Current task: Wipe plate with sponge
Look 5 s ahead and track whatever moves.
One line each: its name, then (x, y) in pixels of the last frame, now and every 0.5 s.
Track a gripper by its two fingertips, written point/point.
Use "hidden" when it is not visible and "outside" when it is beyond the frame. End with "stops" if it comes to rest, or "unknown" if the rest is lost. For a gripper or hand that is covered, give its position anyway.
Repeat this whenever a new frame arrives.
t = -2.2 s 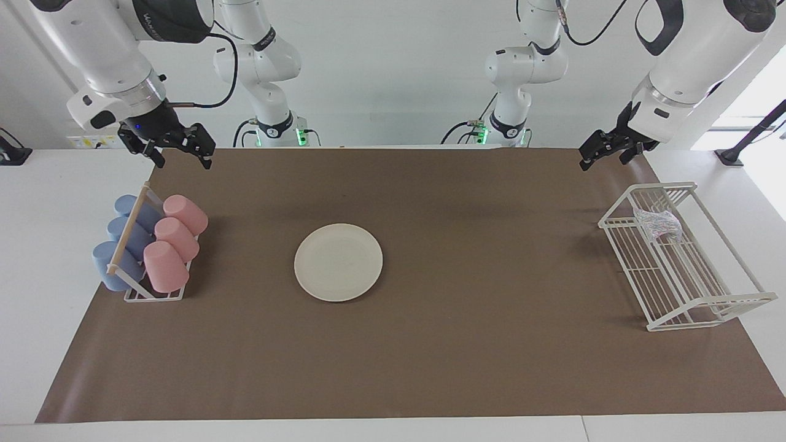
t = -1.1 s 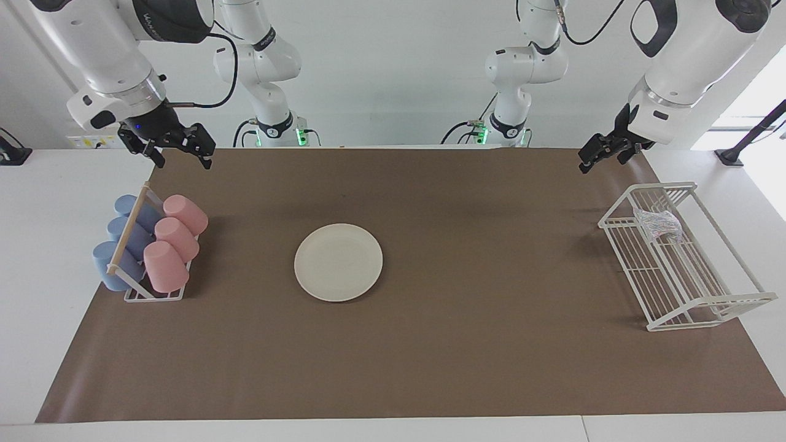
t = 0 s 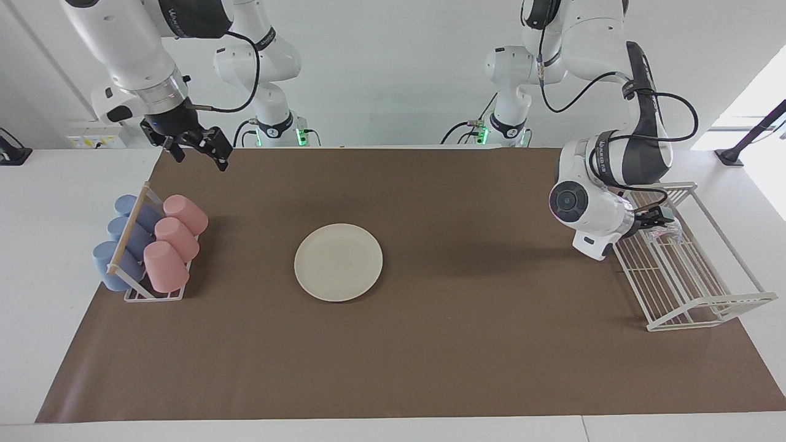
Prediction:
silver mesh sponge: (658, 226) (659, 226) (660, 226) hidden (560, 184) (534, 170) (487, 144) (461, 128) (426, 118) (417, 113) (416, 112)
robot's left gripper: (624, 234)/(665, 222) (632, 234)/(665, 224) (651, 230)/(652, 229) (643, 226)/(645, 226) (582, 198)/(584, 197) (545, 174)/(545, 174) (502, 146)/(502, 147) (476, 131)/(476, 133) (438, 121)/(438, 122) (431, 117)/(431, 119) (431, 117)/(431, 118)
robot's right gripper: (183, 160)/(224, 168) (218, 147)/(245, 167) (272, 130)/(281, 160) (288, 124)/(296, 154) (289, 123)/(298, 153) (307, 117)/(309, 149) (312, 115)/(315, 146) (335, 113)/(338, 142) (378, 94)/(383, 122) (408, 94)/(412, 118) (412, 100)/(415, 123)

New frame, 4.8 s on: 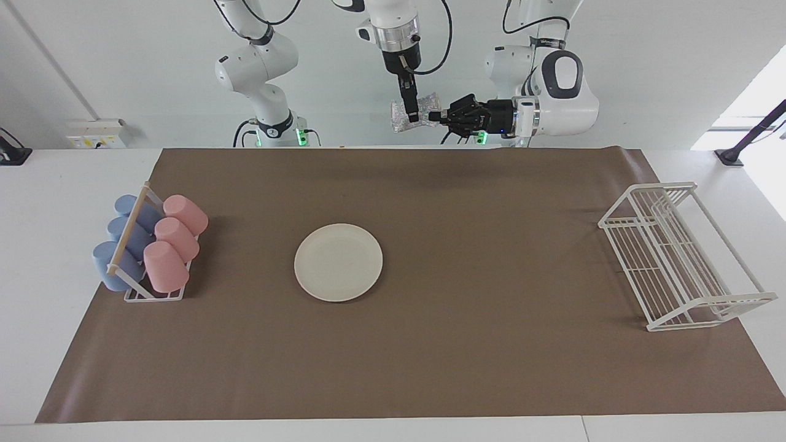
silver mesh sponge: (416, 113) (416, 111) (412, 115) (398, 128) (386, 166) (371, 232) (340, 257) (326, 265) (359, 253) (331, 266) (338, 264)
robot's left gripper: (431, 117)/(431, 118) (431, 116)/(431, 117) (430, 115)/(430, 116) (434, 104)/(433, 124) (445, 112)/(449, 133) (466, 134)/(481, 150) (496, 163)/(523, 169) (509, 172)/(538, 175) (516, 175)/(544, 175) stops
robot's right gripper: (411, 97)/(415, 121) (414, 109)/(416, 123) (414, 116)/(414, 119) (410, 120)/(411, 122) (378, 167)/(378, 169) (367, 248)/(367, 250) (348, 259)/(349, 261) (316, 270)/(317, 272) (362, 256)/(363, 258) (333, 269)/(334, 270) (336, 267)/(337, 269)

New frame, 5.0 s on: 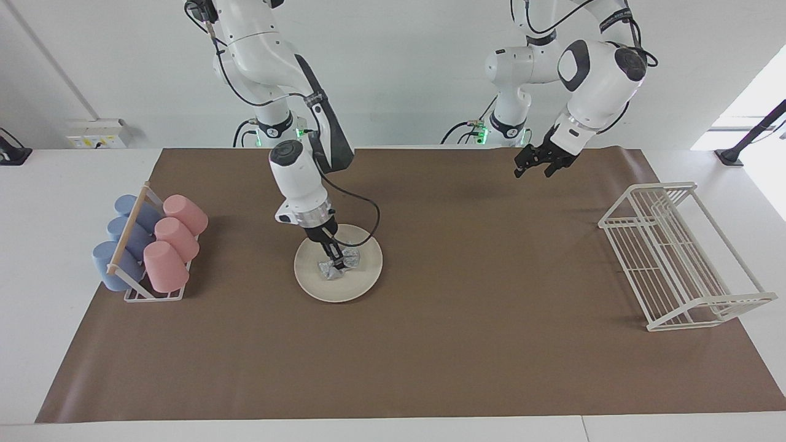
silver mesh sponge: (339, 264) (362, 252) (380, 226) (403, 158) (423, 137) (425, 135) (424, 135) (425, 136) (430, 142) (440, 163) (464, 183)
robot's left gripper: (518, 176)/(546, 175) (518, 176)/(545, 175) (515, 176)/(542, 176) (485, 157)/(498, 164) (474, 125)/(474, 139) (444, 126)/(448, 141) (438, 132)/(440, 137) (439, 134)/(439, 134) (443, 135)/(443, 136) (452, 154)/(453, 154) (471, 176)/(473, 176)
robot's right gripper: (339, 266)/(340, 268) (363, 256)/(364, 258) (378, 232)/(379, 234) (400, 164)/(401, 167) (425, 139)/(425, 141) (423, 140)/(424, 142) (422, 141)/(423, 143) (421, 141)/(422, 143) (378, 136)/(394, 155) (288, 151)/(323, 166) (214, 164)/(255, 173)

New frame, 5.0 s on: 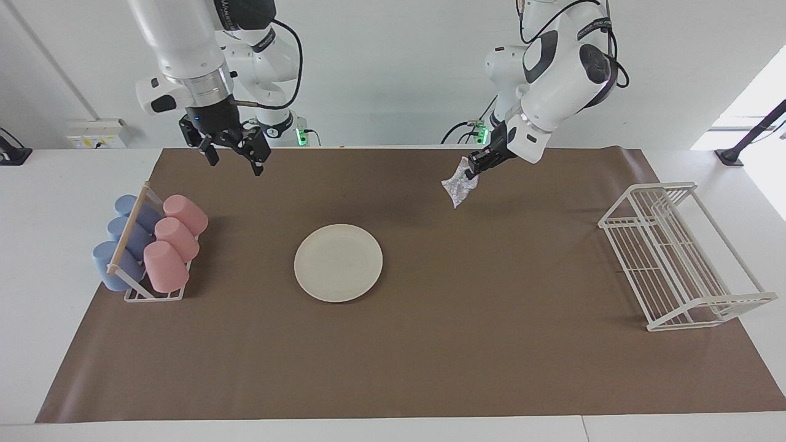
silver mesh sponge: (461, 183) (519, 183) (584, 177) (641, 195) (662, 221) (661, 225) (657, 223) stops
robot's left gripper: (469, 176)/(471, 176) (519, 173)/(521, 172) (577, 168)/(579, 167) (628, 191)/(630, 189) (651, 216)/(653, 214) (650, 220)/(652, 218) (638, 230)/(661, 211) (633, 233)/(661, 209) (619, 220)/(650, 192) (603, 181)/(638, 155) (588, 148)/(622, 134)
robot's right gripper: (217, 164)/(258, 173) (166, 171)/(210, 175) (146, 171)/(190, 173) (148, 170)/(193, 172) stops

